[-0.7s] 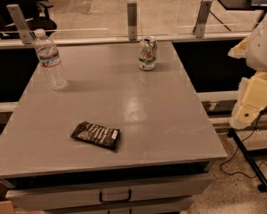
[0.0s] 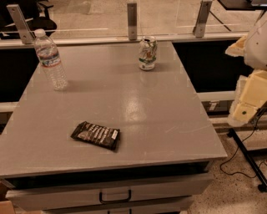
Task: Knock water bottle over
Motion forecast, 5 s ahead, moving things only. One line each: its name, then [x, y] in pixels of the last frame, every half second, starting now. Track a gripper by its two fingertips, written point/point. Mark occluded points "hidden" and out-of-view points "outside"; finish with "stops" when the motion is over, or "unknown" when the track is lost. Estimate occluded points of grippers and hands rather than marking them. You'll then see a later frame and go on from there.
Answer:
clear plastic water bottle: [52, 62] [52, 62] [52, 62] [52, 62] [52, 62] [52, 62] [52, 62] [53, 61] [55, 59] [61, 55] [77, 46]
robot gripper with yellow fingers: [234, 122]/[228, 52] [180, 105]/[177, 38] [124, 91]/[125, 22] [116, 90]/[120, 22] [93, 86]/[100, 24] [68, 82]/[78, 28] [55, 78]/[70, 34] [52, 73]/[63, 40] [48, 69]/[56, 46] [52, 63]/[57, 47] [71, 56]/[74, 39]

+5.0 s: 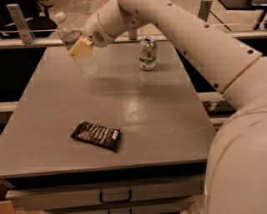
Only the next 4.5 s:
clear plastic water bottle: [77, 46] [81, 58] [85, 70] [80, 77] [75, 85] [72, 90] [73, 89] [74, 93] stops
robot gripper with yellow fingers: [71, 56]/[74, 39] [78, 68]/[80, 51] [86, 80]/[87, 62] [82, 91]/[82, 70] [78, 101]/[77, 77] [76, 108]/[75, 81] [78, 109]/[77, 78] [91, 95]/[93, 52] [118, 74]/[129, 21] [139, 62]/[157, 2]

